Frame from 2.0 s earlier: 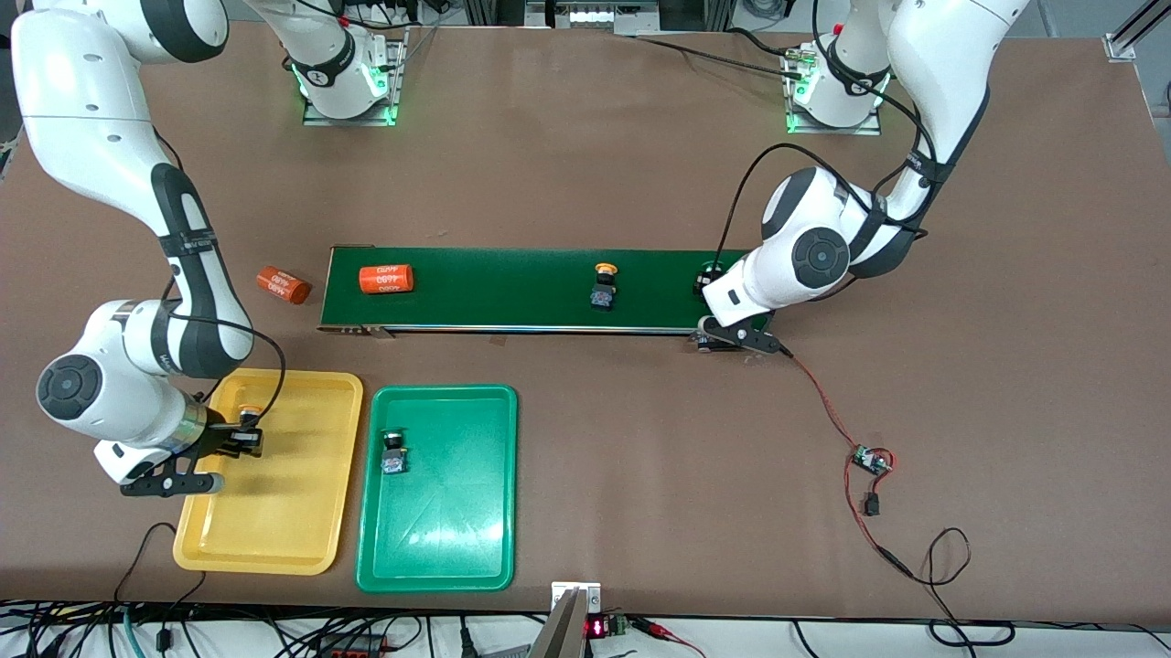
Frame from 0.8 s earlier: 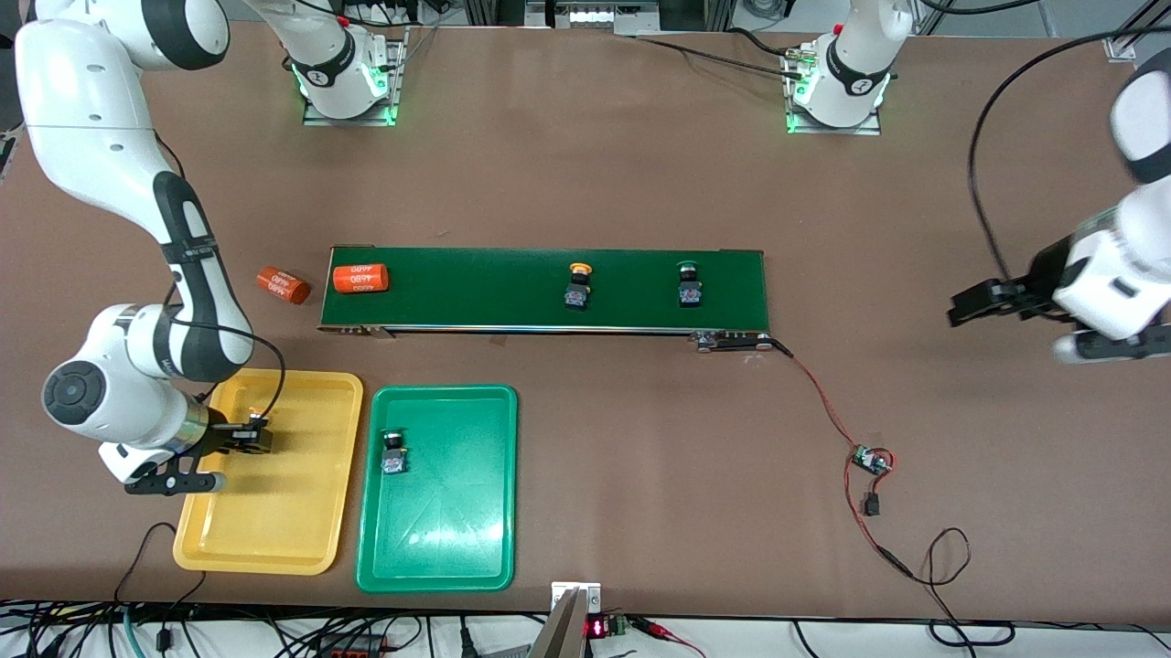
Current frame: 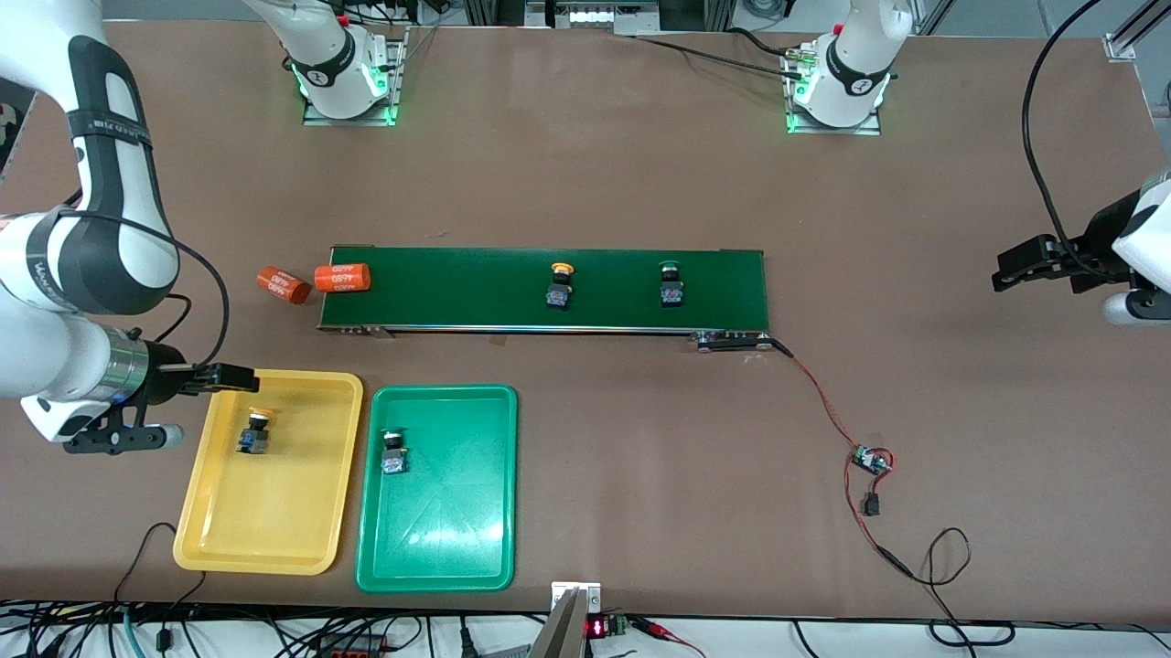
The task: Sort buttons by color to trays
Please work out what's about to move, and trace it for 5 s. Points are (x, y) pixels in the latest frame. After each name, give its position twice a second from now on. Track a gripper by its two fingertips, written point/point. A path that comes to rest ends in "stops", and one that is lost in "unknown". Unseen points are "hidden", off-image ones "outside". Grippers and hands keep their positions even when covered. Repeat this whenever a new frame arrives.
orange cylinder: (342, 278) (330, 278) (311, 289) hidden (293, 347) stops
yellow push button: (560, 285) (549, 285) (537, 285) (525, 285) (513, 285) (501, 285) (488, 285) (476, 285) (464, 285) (452, 285) (401, 320)
green push button: (671, 283) (659, 283) (648, 283) (636, 283) (624, 283) (613, 283) (601, 283) (589, 283) (576, 283) (565, 283) (553, 283)
robot's left gripper: (996, 285)/(1068, 287) (1008, 282)/(1081, 281) (1009, 282)/(1083, 281) (1012, 287)/(1086, 286) (1017, 288)/(1090, 286) (1034, 290)/(1107, 284) stops
robot's right gripper: (199, 389)/(254, 386) (242, 373)/(297, 376) (261, 368)/(315, 375) (316, 356)/(370, 363) (365, 329)/(415, 336) (408, 302)/(458, 304) (424, 290)/(472, 291) (427, 287)/(474, 291) (432, 285)/(478, 288) (442, 293)/(464, 295) (403, 328)/(428, 330)

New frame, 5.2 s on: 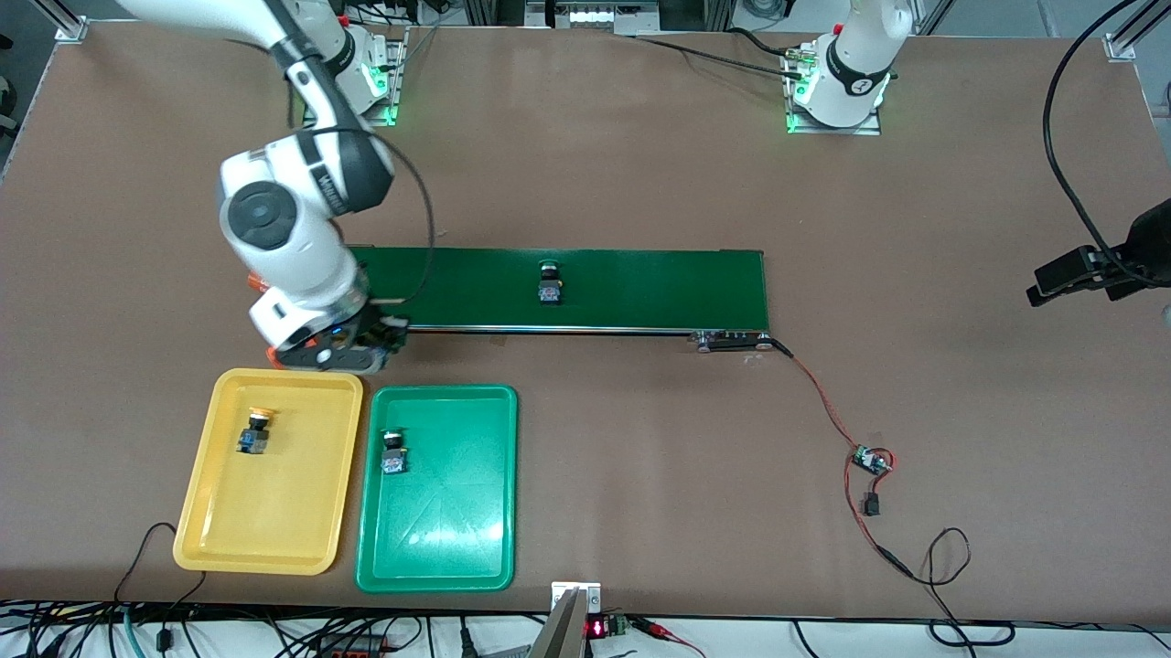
yellow push button: (381, 334) (312, 397) (295, 427) (295, 437) (292, 446) stops
green push button: (549, 283) (538, 283) (526, 283) (515, 283) (504, 283) (492, 283) (480, 282) (469, 281) (457, 281) (446, 289) (434, 298)
robot's left gripper: (1031, 299)/(1103, 294) (998, 284)/(1071, 283) (1006, 281)/(1078, 279) stops
robot's right gripper: (366, 348)/(392, 350) (295, 409)/(321, 409) (279, 441)/(304, 440) (280, 451)/(304, 450) (266, 453)/(316, 452) (316, 397)/(367, 402) (368, 345)/(419, 351) (412, 309)/(461, 316) (425, 300)/(472, 308) (429, 302)/(461, 306) (424, 318)/(443, 320)

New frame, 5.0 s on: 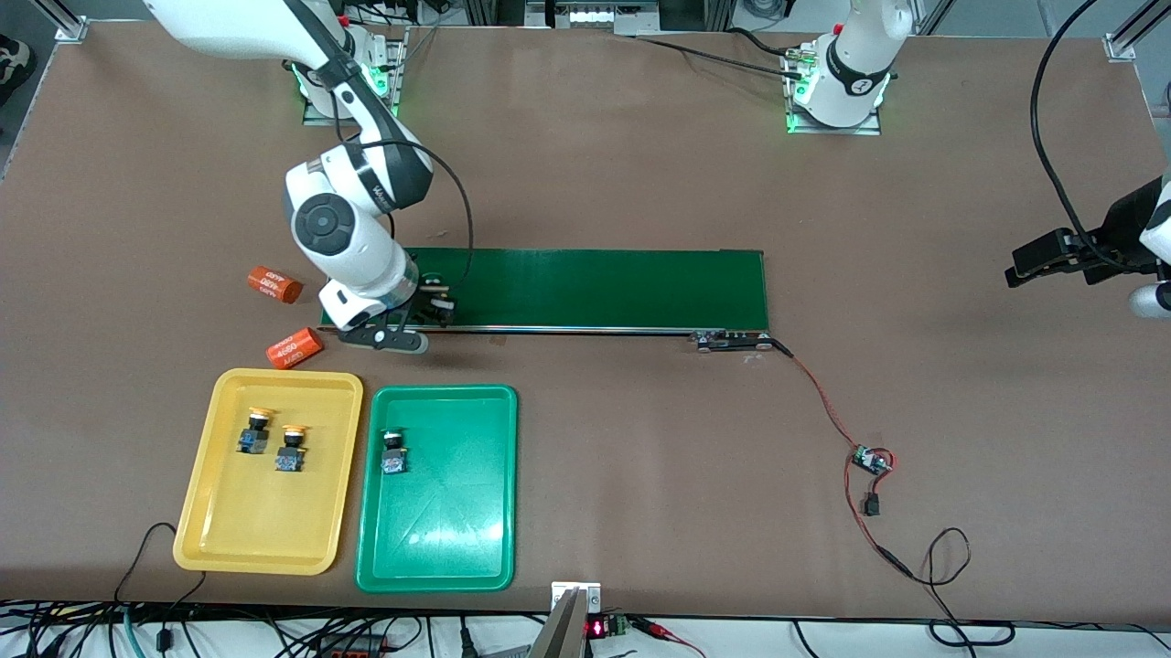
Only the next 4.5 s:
green push button: (434, 298) (416, 353) (431, 413) (439, 428) stops
robot's right gripper: (423, 320)/(442, 322) (404, 375)/(425, 377) (425, 442)/(444, 444) (424, 456)/(447, 458) (401, 453)/(449, 458) (324, 417)/(380, 421) (209, 349)/(273, 353) (167, 278)/(236, 281) (148, 239)/(218, 245) (155, 236)/(224, 242)

